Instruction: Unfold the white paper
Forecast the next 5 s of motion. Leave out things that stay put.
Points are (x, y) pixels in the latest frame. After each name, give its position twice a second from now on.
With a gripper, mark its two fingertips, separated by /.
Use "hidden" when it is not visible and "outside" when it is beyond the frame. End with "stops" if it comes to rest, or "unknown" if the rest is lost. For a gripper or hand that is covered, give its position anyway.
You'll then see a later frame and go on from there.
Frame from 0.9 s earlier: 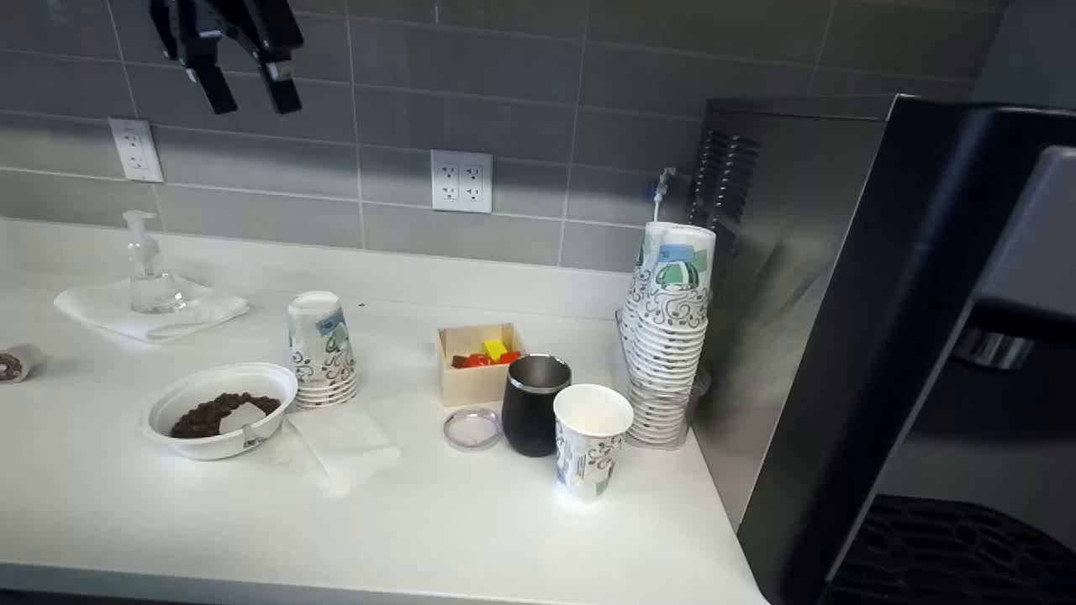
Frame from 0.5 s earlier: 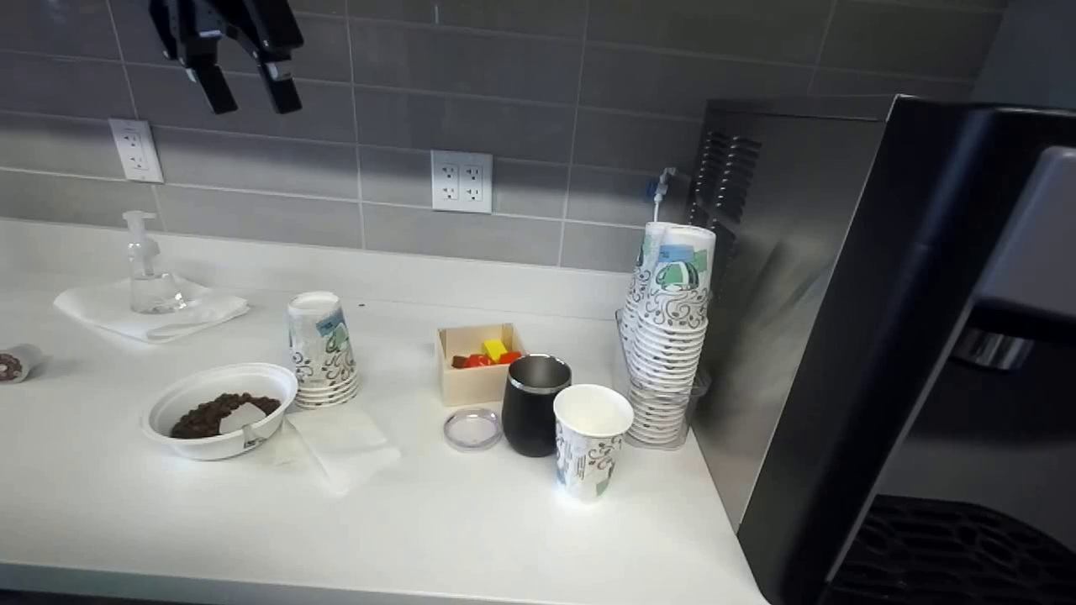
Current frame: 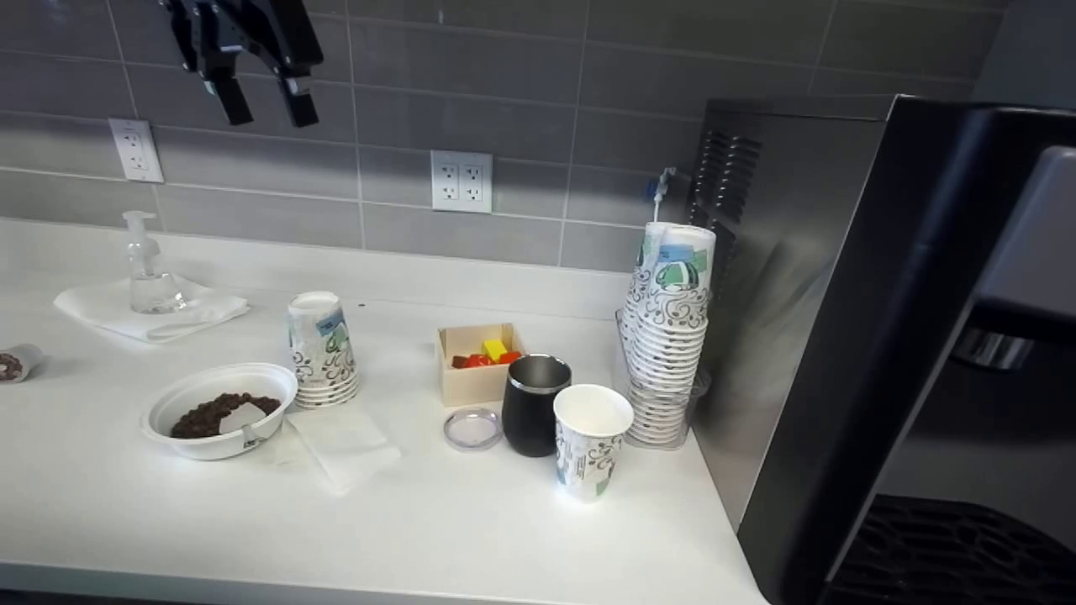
white paper towel: (341, 445) (341, 445) (341, 445) (341, 445) (341, 445) (341, 445) (338, 444) (330, 441) (316, 449) (330, 471) (338, 467)
gripper: (305, 125)/(244, 124) (371, 189)/(304, 180) (414, 260)/(346, 246) (410, 328)/(345, 306) (397, 390)/(337, 363) (393, 439)/(335, 410) (383, 464)/(336, 440) (374, 450)/(361, 443) (369, 422)/(368, 422) (369, 413)/(369, 412) (373, 385)/(372, 385)

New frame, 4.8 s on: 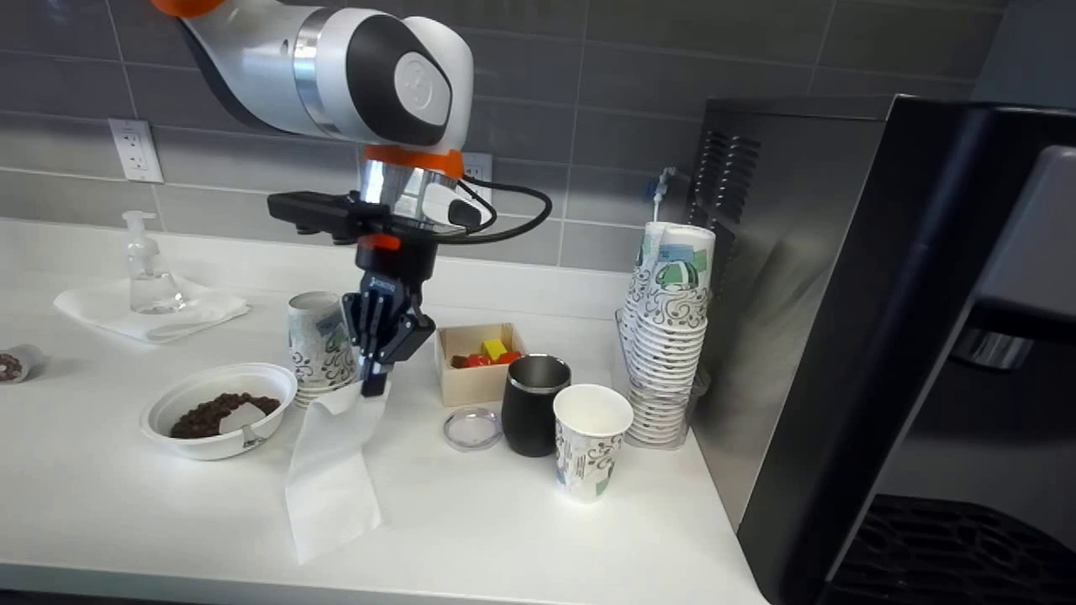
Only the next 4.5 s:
white paper towel: (335, 472) (344, 460) (337, 455) (329, 451) (330, 448) (352, 447) (334, 472) (319, 492) stops
gripper: (371, 395)/(370, 394) (380, 386)/(380, 385) (385, 399)/(385, 399) (373, 383)/(373, 383) (372, 373)/(372, 373) (393, 382)/(392, 382) (399, 392)/(396, 391) (402, 383)/(395, 377) (391, 363)/(378, 347) (392, 355)/(363, 326)

